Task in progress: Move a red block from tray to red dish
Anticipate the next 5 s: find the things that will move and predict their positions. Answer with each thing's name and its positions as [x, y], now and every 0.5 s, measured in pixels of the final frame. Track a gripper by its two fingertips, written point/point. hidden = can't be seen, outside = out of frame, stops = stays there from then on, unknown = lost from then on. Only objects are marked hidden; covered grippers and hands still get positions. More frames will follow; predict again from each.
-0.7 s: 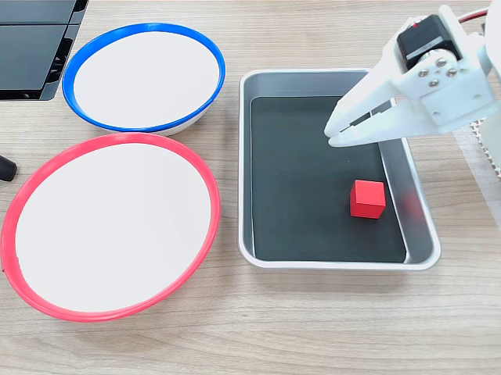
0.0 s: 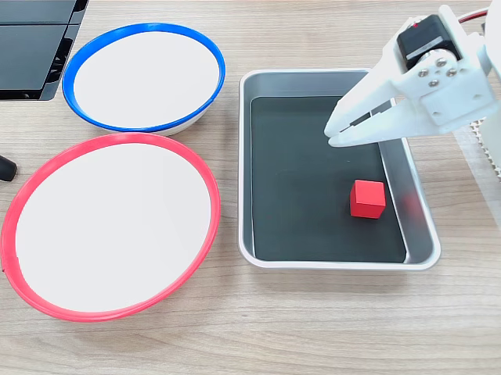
red block: [367, 198] [367, 198] [367, 198] [367, 198] [365, 193] [362, 185] [291, 158] [181, 190] [125, 211] [107, 225] [103, 228]
gripper: [336, 92]/[336, 93] [336, 92]/[336, 93] [354, 59]/[354, 59] [407, 143]/[407, 111] [360, 182]/[353, 149] [354, 192]/[350, 177] [273, 157]/[276, 147] [135, 189]/[144, 180] [45, 148]/[104, 131] outside [328, 74]/[328, 74]

